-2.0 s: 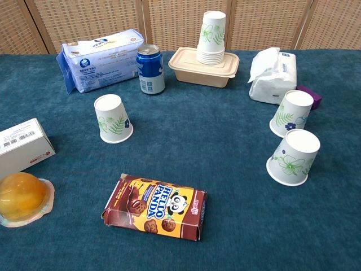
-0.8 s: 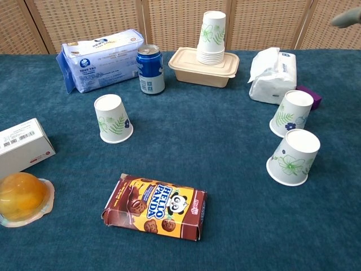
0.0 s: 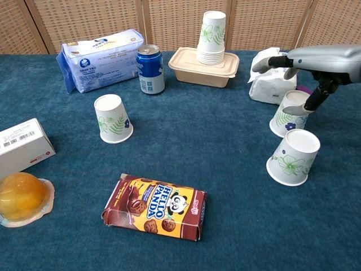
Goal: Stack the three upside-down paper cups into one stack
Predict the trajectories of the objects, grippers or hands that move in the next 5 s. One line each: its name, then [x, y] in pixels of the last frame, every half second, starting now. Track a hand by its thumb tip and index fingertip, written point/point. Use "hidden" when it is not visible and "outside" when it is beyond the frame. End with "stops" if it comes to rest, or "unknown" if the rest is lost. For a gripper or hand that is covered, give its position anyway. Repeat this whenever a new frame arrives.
white floral paper cup: [292, 113] [292, 113] [293, 114] [299, 110] [310, 97] [323, 89] [331, 100] [322, 115] [313, 121] [308, 132] [297, 153]
right robot hand: [283, 110]/[253, 69] [292, 119]/[263, 84] [295, 118]/[275, 102] [300, 112]/[282, 100] [311, 98]/[291, 85] [327, 89]/[302, 76] [337, 101]/[308, 85] [326, 118]/[296, 101] [317, 124]/[288, 107] [317, 129]/[284, 107] [320, 137]/[275, 102]

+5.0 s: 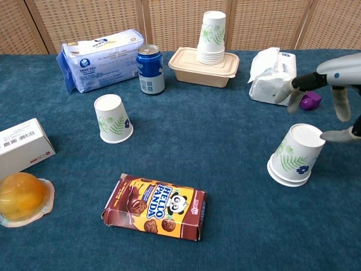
white floral paper cup: [297, 153] [297, 153] [297, 153] [297, 153] [294, 152] [263, 142] [237, 130] [230, 128] stops
white floral paper cup: [293, 158] [293, 158] [293, 158] [293, 158] [291, 156] [261, 146] [236, 134] [229, 131] stops
right robot hand: [320, 137]/[275, 102] [331, 139]/[281, 98] [319, 150]/[273, 107] [313, 163]/[275, 132] [304, 161]/[277, 140] [272, 149]/[248, 132] [243, 135]/[223, 121] [239, 134]/[213, 109] [260, 129]/[227, 97] [302, 100]/[271, 60] [341, 81]/[309, 35]

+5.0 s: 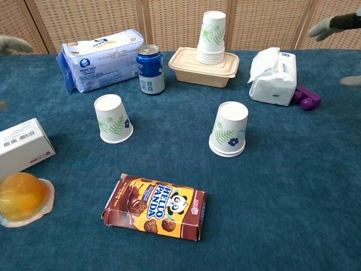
white floral paper cup: [113, 119] [113, 119] [113, 119] [113, 119] [113, 119] [113, 119] [119, 102] [152, 78] [195, 77] [216, 85] [226, 89]
right robot hand: [341, 81]/[309, 35] [360, 76]/[335, 24] [360, 73]/[356, 18] outside outside outside outside outside [360, 73]/[354, 19] outside outside
left robot hand: [7, 105]/[32, 50] [63, 115]/[88, 70] [109, 127]/[132, 88] [111, 127]/[131, 94] [113, 124]/[130, 100] [112, 120]/[127, 101] [117, 100]/[132, 83] [148, 74]/[166, 54] [193, 74]/[213, 53] [215, 82]/[234, 64] [226, 86]/[244, 68]

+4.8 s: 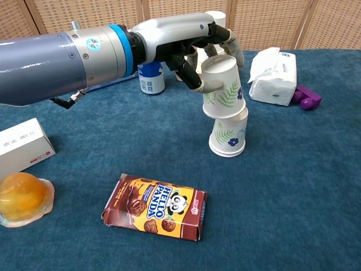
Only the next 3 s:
white floral paper cup: [223, 87] [230, 92] [230, 117] [230, 124] stops
left robot hand: [223, 84]/[241, 67] [231, 89]/[248, 71] [219, 106]/[245, 71] [152, 95]/[182, 53] [34, 83]/[61, 30] outside outside

